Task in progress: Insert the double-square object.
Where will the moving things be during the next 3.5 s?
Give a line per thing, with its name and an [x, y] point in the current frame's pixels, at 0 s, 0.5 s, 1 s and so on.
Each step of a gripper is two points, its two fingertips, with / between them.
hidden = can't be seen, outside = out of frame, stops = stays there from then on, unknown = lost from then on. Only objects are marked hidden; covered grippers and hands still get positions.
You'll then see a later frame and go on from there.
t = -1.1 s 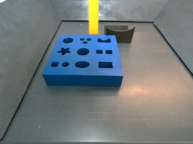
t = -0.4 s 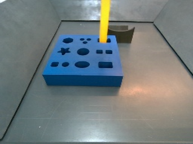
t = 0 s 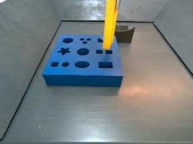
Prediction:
yellow double-square peg: [111, 20] [109, 24] [109, 26] [110, 25] [109, 25] [108, 28] [107, 32] [107, 40]
gripper: [119, 9]/[105, 7] [115, 17]/[104, 13] [114, 17]/[106, 12] [112, 17]/[109, 12] [110, 17]/[110, 12] [109, 20]/[109, 15] [108, 22]/[108, 17] [107, 34]/[107, 29]

